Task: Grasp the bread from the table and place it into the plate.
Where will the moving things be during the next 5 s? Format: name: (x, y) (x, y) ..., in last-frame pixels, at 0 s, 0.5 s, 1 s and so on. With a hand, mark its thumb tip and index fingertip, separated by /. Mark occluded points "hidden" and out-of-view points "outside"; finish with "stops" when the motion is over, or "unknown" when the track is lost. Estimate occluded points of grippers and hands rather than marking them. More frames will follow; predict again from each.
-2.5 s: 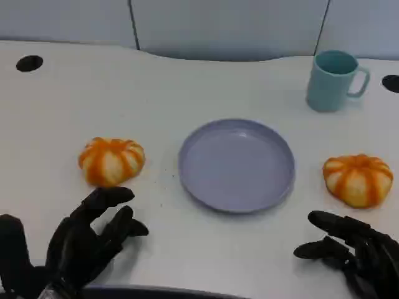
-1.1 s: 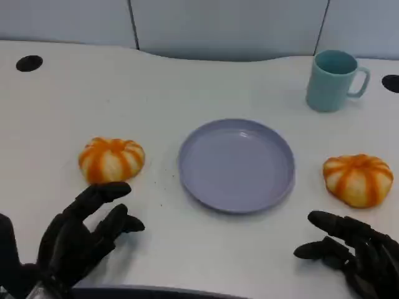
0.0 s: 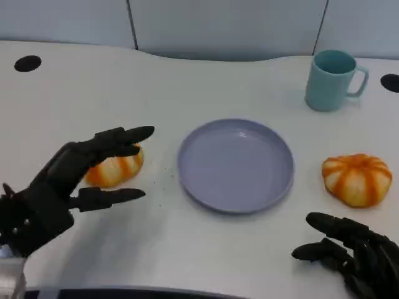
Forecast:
left robot hand: (144, 194)/(153, 130) (133, 183)/(150, 121) (122, 173)/(147, 113) (113, 172)/(133, 120) (112, 173)/(130, 125) (114, 176)/(129, 131) (114, 178)/(127, 135) (114, 182)/(127, 140) (117, 190)/(128, 147) (116, 194)/(127, 152) (114, 194)/(125, 153)
right robot hand: (292, 254)/(307, 217) (292, 253)/(306, 217) (291, 252)/(305, 216) (290, 253)/(305, 217) (290, 253)/(305, 217) (290, 255)/(305, 219) (291, 257)/(306, 221) (292, 261)/(307, 223) (293, 266)/(308, 228) (295, 269)/(309, 231) (295, 271)/(310, 232)

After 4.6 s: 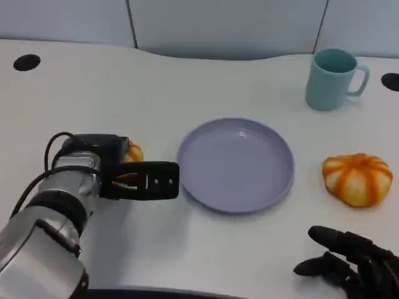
orange striped bread roll: (111, 163) (109, 166) (107, 171) (107, 171) (109, 169) (113, 158) (126, 139) (152, 125) (179, 117) (209, 136) (222, 148)
left robot hand: (115, 195)/(127, 153) (114, 194)/(124, 153) (112, 194)/(121, 154) (112, 193)/(121, 155) (112, 190)/(120, 152) (114, 179)/(120, 143) (124, 161)/(132, 128) (147, 146)/(158, 113) (170, 137)/(186, 105) (197, 155)/(217, 125) (208, 168)/(232, 138)
right robot hand: (295, 270)/(309, 231) (295, 272)/(310, 232) (296, 273)/(311, 234) (297, 274)/(312, 234) (297, 273)/(311, 233) (296, 271)/(310, 231) (295, 268)/(309, 229) (293, 265)/(307, 226) (291, 263)/(305, 224) (286, 264)/(301, 225) (284, 265)/(299, 225)

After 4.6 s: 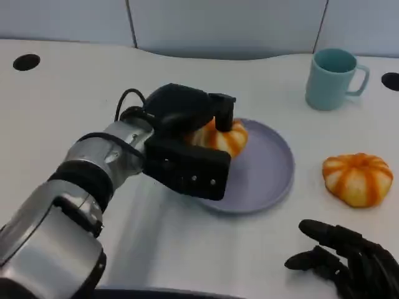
orange striped bread roll: (215, 140) (224, 151) (230, 161) (228, 168) (222, 173) stops
left robot hand: (202, 159)/(224, 129) (210, 170)/(234, 140) (215, 179)/(243, 149) (212, 181)/(249, 149) (212, 179)/(253, 134) (219, 160)/(246, 106) (207, 147)/(225, 86) (180, 142)/(196, 79) (169, 142)/(171, 87) (165, 148)/(153, 107) (138, 169)/(142, 138)

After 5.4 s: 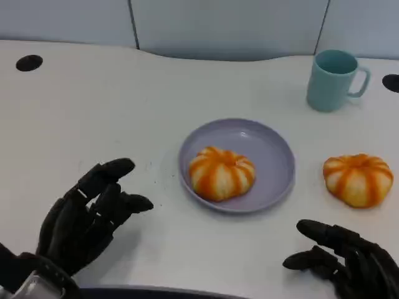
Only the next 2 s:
left robot hand: (117, 186)/(133, 164) (118, 200)/(132, 180) (120, 210)/(132, 191) (125, 212)/(134, 196) (129, 215)/(136, 201)
right robot hand: (284, 263)/(298, 225) (287, 260)/(302, 223) (290, 258)/(305, 221) (293, 257)/(308, 220) (296, 256)/(310, 219)

